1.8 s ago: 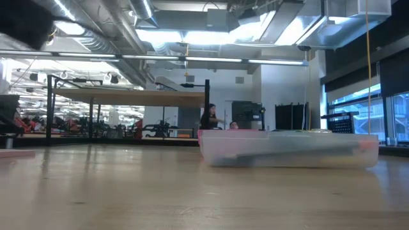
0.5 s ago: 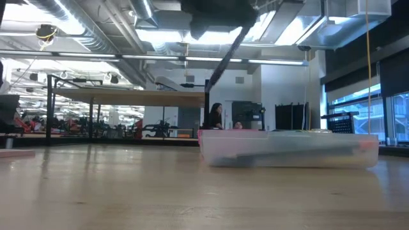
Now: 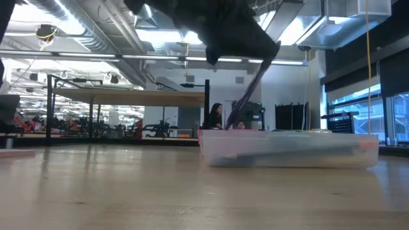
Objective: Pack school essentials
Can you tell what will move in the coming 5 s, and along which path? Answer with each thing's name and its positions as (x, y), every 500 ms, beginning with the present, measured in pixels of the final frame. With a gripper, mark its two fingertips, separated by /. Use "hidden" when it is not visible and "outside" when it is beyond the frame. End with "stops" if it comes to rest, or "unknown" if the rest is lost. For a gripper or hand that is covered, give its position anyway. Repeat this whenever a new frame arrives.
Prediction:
purple pen: (252, 87) (230, 114) (228, 114) (254, 148) stops
translucent pencil box with pink lid: (288, 148) (276, 149) (270, 149) stops
robot's left gripper: (274, 52)/(276, 50) (256, 84)/(257, 82) (256, 83)/(257, 82) (256, 84)/(258, 80) (191, 72)/(193, 66) (62, 57)/(66, 54) outside outside outside outside outside

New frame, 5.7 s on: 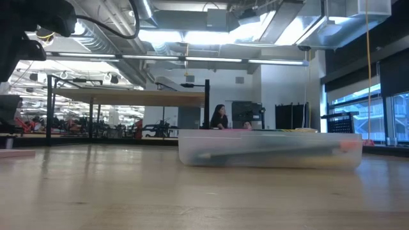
robot's left gripper: outside (3, 81)/outside (20, 95)/outside (19, 109)/outside (14, 138)/outside (10, 145)/outside (11, 146)/outside (14, 148)/outside (17, 148)/outside (16, 147)/outside (13, 145)/outside

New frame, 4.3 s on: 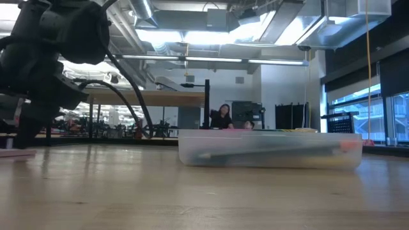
pink sticky note pad: (13, 153) (11, 153) (11, 153) (11, 153) (11, 153) (11, 153) (11, 153) (10, 149) (10, 148) (14, 145) (23, 137)
robot's left gripper: (17, 147)/outside (14, 145)/outside (15, 146)/outside (13, 153)/outside (12, 153)/outside (14, 154)/outside (15, 155)/outside (14, 155)/outside (13, 155)/outside (13, 154)/outside (31, 144)/outside

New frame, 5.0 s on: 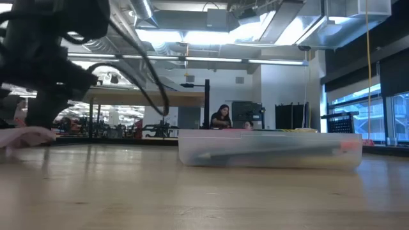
pink sticky note pad: (23, 137) (41, 91) (119, 49) (192, 45) (209, 97) (210, 120) (210, 120) (213, 125) (217, 147) stops
robot's left gripper: (31, 144)/outside (61, 102)/(20, 87) (135, 62)/(122, 32) (203, 52)/(212, 19) (210, 114)/(217, 107) (214, 121)/(221, 118) (214, 121)/(220, 118) (214, 122)/(218, 120) (213, 122)/(221, 117) (204, 71)/(212, 50) (159, 70)/(157, 58)

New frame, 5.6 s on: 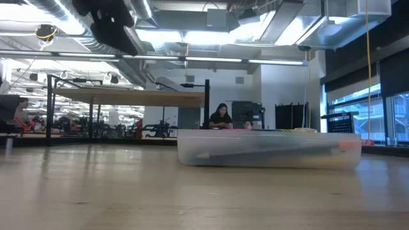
robot's left gripper: (135, 53)/(131, 26) (143, 66)/(141, 41) (145, 66)/(148, 48) (149, 67)/(153, 59) (152, 67)/(152, 66) (162, 91)/(162, 91) (162, 92)/(162, 92) (161, 91)/(162, 89) (162, 99)/(168, 92) (174, 115)/(182, 108) (177, 93)/(186, 86)
robot's right gripper: outside outside outside (255, 18)/(255, 18) (281, 18)/(281, 19) (275, 62)/(275, 62) (265, 62)/(265, 63) (267, 63)/(269, 65) (267, 61)/(273, 69) stops

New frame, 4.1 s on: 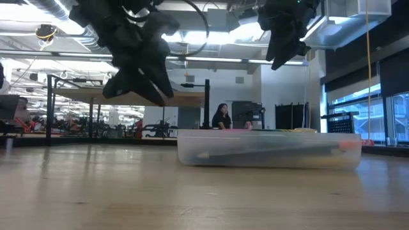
robot's left gripper: (163, 104)/(170, 97) (180, 107)/(187, 100) (175, 100)/(184, 94) (184, 122)/(194, 118) (179, 127)/(189, 124) (180, 135)/(190, 132) (184, 141)/(194, 138) stops
robot's right gripper: (267, 61)/(273, 69) (268, 61)/(272, 69) (268, 61)/(272, 69) (269, 62)/(273, 70) (269, 62)/(273, 70) (272, 63)/(275, 71) (279, 96)/(280, 99) (279, 127)/(281, 128) (289, 143)/(290, 143) (282, 150)/(283, 151) (269, 133)/(268, 137)

